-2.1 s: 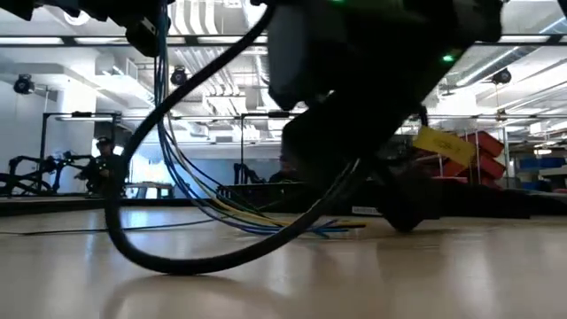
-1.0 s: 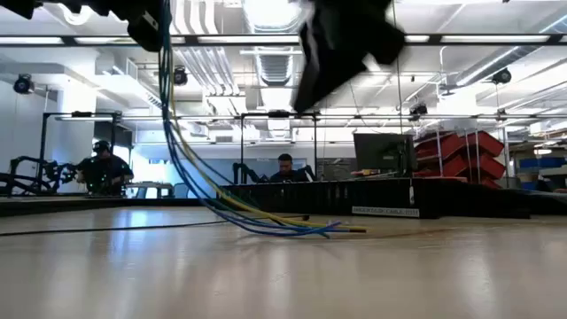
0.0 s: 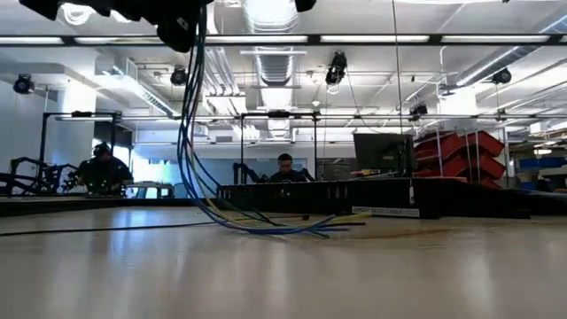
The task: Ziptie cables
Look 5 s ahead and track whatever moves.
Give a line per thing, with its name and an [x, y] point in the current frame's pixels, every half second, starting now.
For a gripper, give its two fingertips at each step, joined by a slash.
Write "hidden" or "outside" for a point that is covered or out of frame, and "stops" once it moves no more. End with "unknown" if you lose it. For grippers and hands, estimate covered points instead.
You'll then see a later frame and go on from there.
multicolored cable bundle: [188, 147] [192, 149] [193, 146] [259, 96] [241, 83] [210, 115] [216, 135] [227, 139] [223, 141] [176, 144] [211, 190]
left gripper: outside outside outside outside outside outside outside outside [168, 137]/[178, 131] [100, 152]/[122, 144] [84, 166]/[106, 160]
right gripper: outside outside outside outside outside [175, 34]/[180, 42] outside outside outside outside [187, 19]/[207, 42]

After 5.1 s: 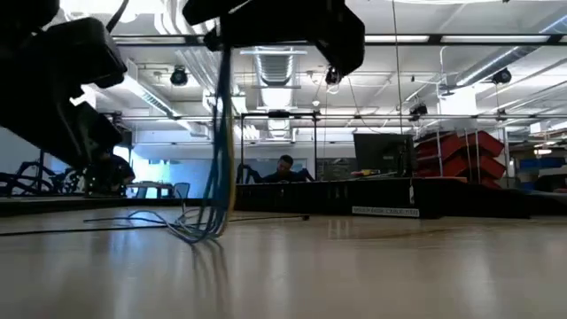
multicolored cable bundle: [217, 199] [270, 240] [288, 253] stops
black zip tie: [151, 227] [151, 227] [152, 226] [155, 226] [155, 227] [155, 227] [168, 228] [188, 228] [195, 228] stops
left gripper: [81, 168]/[105, 163] [47, 185]/[78, 174] [31, 192]/[64, 183] [13, 208]/[40, 196] outside outside outside [13, 180]/[40, 184] [21, 201]/[46, 204] [32, 229]/[53, 229] [22, 214]/[48, 213]
right gripper: [187, 19]/[207, 42] [165, 10]/[201, 52] [91, 66]/[125, 97] [35, 151]/[60, 162] [74, 198]/[87, 206] [78, 220]/[87, 227] [63, 228]/[71, 234] [67, 215]/[74, 220] [80, 192]/[87, 198] [94, 190]/[104, 197] [73, 197]/[80, 204]

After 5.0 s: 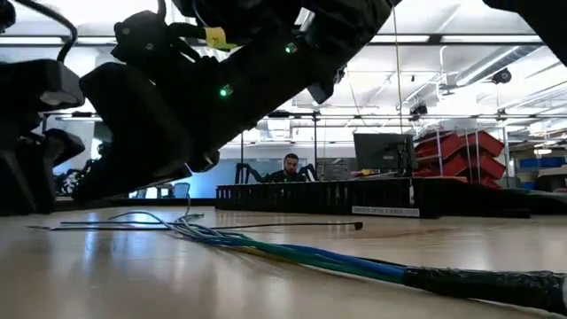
left gripper: [22, 214]/[48, 213] [36, 231]/[58, 229] [33, 219]/[53, 217] [29, 207]/[47, 206] [19, 211]/[37, 211] [22, 229]/[47, 228] [29, 232]/[47, 230] [34, 223]/[47, 220] [29, 216]/[41, 215] [15, 225]/[38, 224] [14, 233]/[35, 231]
right gripper: [73, 197]/[80, 204] [85, 206]/[90, 213] [91, 213]/[97, 221] [96, 221]/[103, 228] [109, 225]/[116, 232] [115, 224]/[121, 231] [117, 223]/[124, 229] [95, 224]/[102, 231] [91, 225]/[98, 232] [96, 224]/[103, 231] [98, 224]/[105, 231]

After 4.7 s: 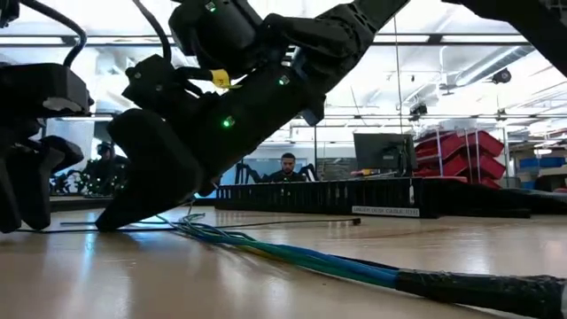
black zip tie: [187, 229] [183, 227] [182, 226] [187, 225] [184, 224] [183, 217] [179, 209] [170, 203] [168, 203] [168, 208] [168, 208]
left gripper: [8, 232]/[40, 229] [18, 234]/[32, 231] [18, 234]/[33, 231] [23, 234]/[36, 231] [22, 225]/[35, 222] [10, 214]/[36, 222] [5, 202]/[40, 213] [26, 190]/[53, 174] [22, 188]/[52, 172] [15, 164]/[49, 150] [25, 159]/[56, 149]
right gripper: [96, 224]/[103, 231] [99, 224]/[107, 231] [86, 197]/[93, 204] [86, 225]/[93, 232] [87, 225]/[94, 232] [76, 204]/[84, 212] [64, 184]/[72, 192] [52, 166]/[59, 174] [52, 165]/[59, 173] [61, 167]/[69, 181] [57, 154]/[92, 180]

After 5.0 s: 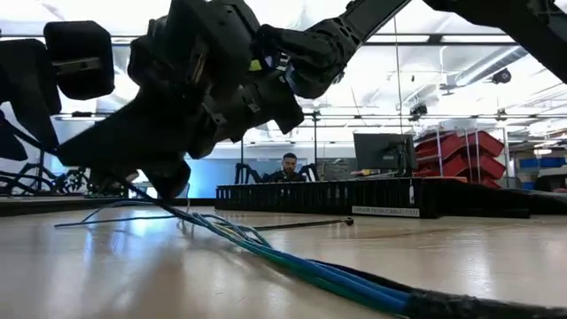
multicolored cable bundle: [279, 258] [278, 258] [277, 258] [277, 257] [276, 256] [276, 255] [276, 254] [277, 253] [279, 252] [293, 239] [291, 242]
black zip tie: [168, 208] [164, 216] [165, 226] [169, 226] [168, 223] [165, 217] [162, 211] [163, 203] [167, 192] [184, 179] [180, 178]
left gripper: [25, 159]/[56, 149] [37, 156]/[51, 149] [43, 160]/[56, 154] [51, 164]/[66, 158] [55, 159]/[70, 155] [54, 148]/[69, 147] [53, 137]/[69, 139] [41, 106]/[59, 108] [44, 89]/[62, 89] [49, 80]/[66, 80] [49, 75]/[66, 75]
right gripper: [57, 154]/[92, 180] [60, 145]/[80, 173] [62, 154]/[68, 175] [58, 176]/[67, 192] [61, 180]/[74, 194] [69, 172]/[87, 188] [76, 165]/[100, 181] [75, 151]/[100, 168] [64, 128]/[84, 143] [66, 115]/[85, 128] [69, 106]/[88, 117]

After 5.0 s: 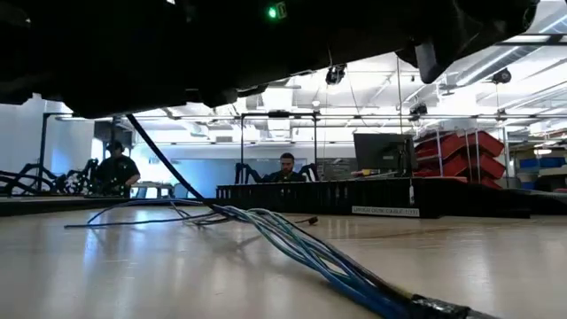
black zip tie: [180, 178] [180, 178] [172, 186] [165, 193] [152, 190] [138, 209] [132, 213] [146, 204] stops
left gripper: [49, 75]/[66, 75] [49, 75]/[66, 75] [53, 78]/[69, 77] [58, 82]/[71, 78] [62, 66]/[71, 59] [64, 91]/[73, 84] [66, 95]/[76, 88] [71, 105]/[80, 97] [75, 108]/[84, 100] stops
right gripper: [69, 106]/[88, 117] [69, 111]/[89, 122] [72, 122]/[83, 134] [75, 133]/[78, 146] [277, 163]/[300, 169] [271, 206]/[294, 211] [262, 217]/[287, 223] [291, 215]/[318, 222] [280, 215]/[305, 222] [269, 215]/[291, 221] [252, 215]/[275, 220]

